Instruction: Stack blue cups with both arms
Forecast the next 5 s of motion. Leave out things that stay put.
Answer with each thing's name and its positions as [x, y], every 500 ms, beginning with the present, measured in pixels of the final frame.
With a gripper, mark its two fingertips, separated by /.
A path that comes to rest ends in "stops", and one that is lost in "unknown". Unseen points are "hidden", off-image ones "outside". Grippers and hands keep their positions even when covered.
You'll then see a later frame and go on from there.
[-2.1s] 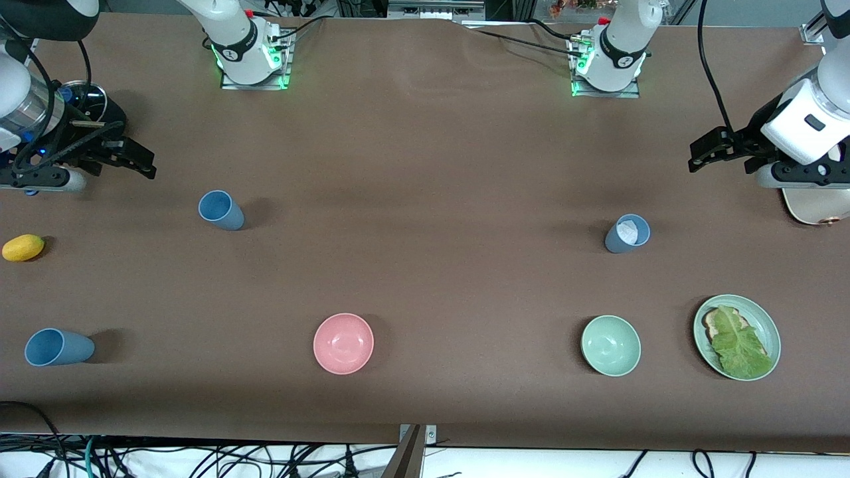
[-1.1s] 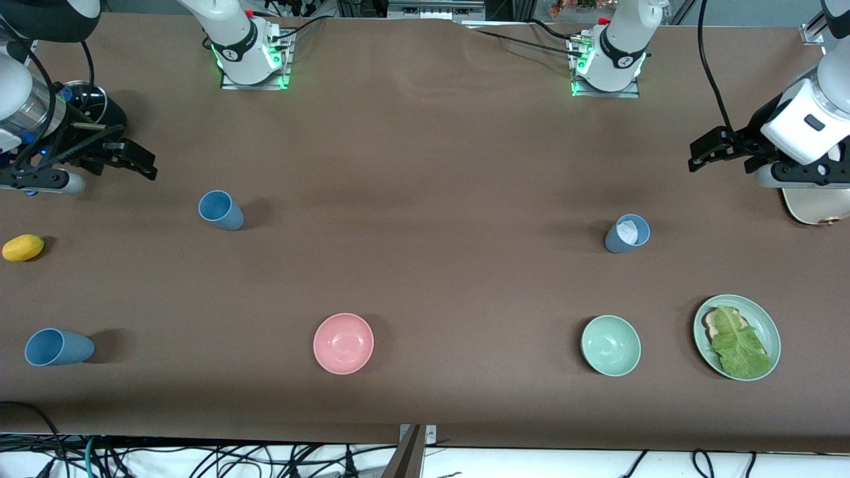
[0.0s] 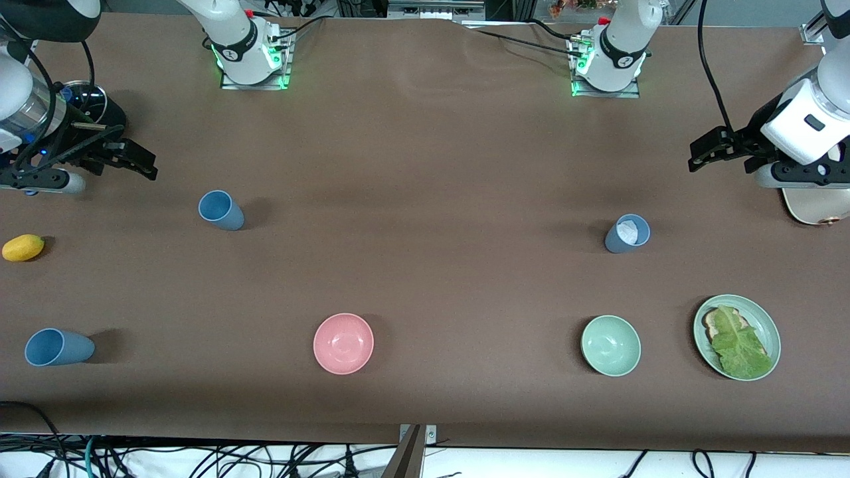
robot's left gripper: [692, 166]/[744, 167] [688, 165]/[740, 167] [686, 161]/[737, 163] [688, 161]/[739, 163] [688, 161]/[740, 163] [688, 161]/[740, 163] [687, 161]/[738, 163] [686, 159]/[737, 160] [684, 158]/[735, 160] [684, 158]/[735, 160] [676, 180]/[723, 181]
robot's right gripper: [104, 171]/[153, 175] [104, 171]/[153, 175] [104, 171]/[153, 175] [104, 171]/[153, 175] [104, 171]/[153, 175] [104, 171]/[153, 175] [104, 171]/[153, 175] [104, 171]/[153, 175] [113, 176]/[160, 180] [127, 185]/[173, 187] [109, 178]/[159, 179]

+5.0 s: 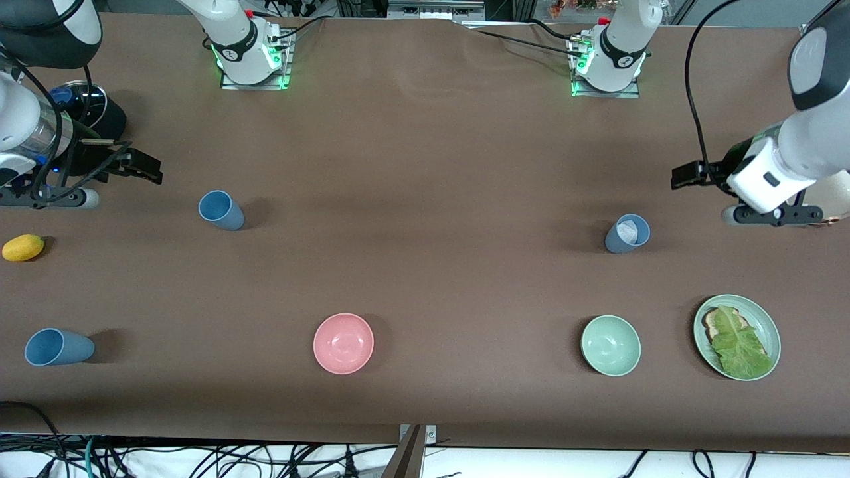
blue cup: [220, 210] [220, 210] [220, 210] [220, 210] [220, 210] [220, 210] [221, 210] [222, 210] [223, 210] [255, 207] [333, 199]
blue cup with pale interior: [627, 234] [627, 234] [627, 234] [627, 234] [616, 232] [602, 230] [576, 227] [532, 222] [487, 218] [461, 215] [461, 215]
robot's left gripper: [675, 184]/[722, 184] [651, 223]/[692, 222] [636, 234]/[677, 237] [638, 231]/[674, 235] [637, 232]/[647, 233] [639, 232]/[639, 232] [582, 221]/[582, 221] [512, 210]/[512, 210] [474, 207]/[475, 207] [468, 214]/[486, 211] [516, 218]/[559, 209]
robot's right gripper: [109, 178]/[158, 179] [111, 177]/[160, 178] [110, 177]/[159, 178] [121, 178]/[168, 180] [140, 197]/[182, 201] [168, 204]/[205, 207] [174, 206]/[209, 209] [180, 208]/[212, 209] [199, 209]/[203, 209] [223, 207]/[225, 207] [310, 194]/[313, 195]

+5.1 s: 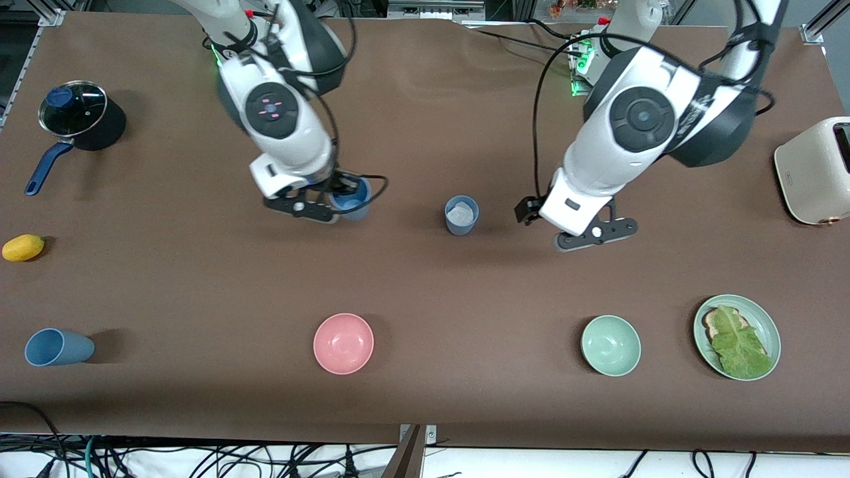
blue cup: [351, 198] [417, 204] [461, 208] stops
robot's left gripper: [529, 218]/[573, 209] [613, 207]/[665, 207] [688, 180]/[743, 176] [683, 172]/[734, 168] [682, 172]/[733, 168] [681, 172]/[733, 168] [681, 172]/[733, 168] [681, 172]/[733, 168] [680, 172]/[731, 168] [679, 172]/[730, 168] [672, 170]/[723, 168]
robot's right gripper: [334, 192]/[336, 192] [421, 192]/[423, 193] [447, 204]/[449, 204] [448, 201]/[450, 201] [443, 197]/[445, 198] [445, 194]/[447, 195] [443, 191]/[452, 195] [410, 191]/[446, 202] [279, 223]/[323, 231] [185, 219]/[235, 226] [158, 220]/[210, 224]

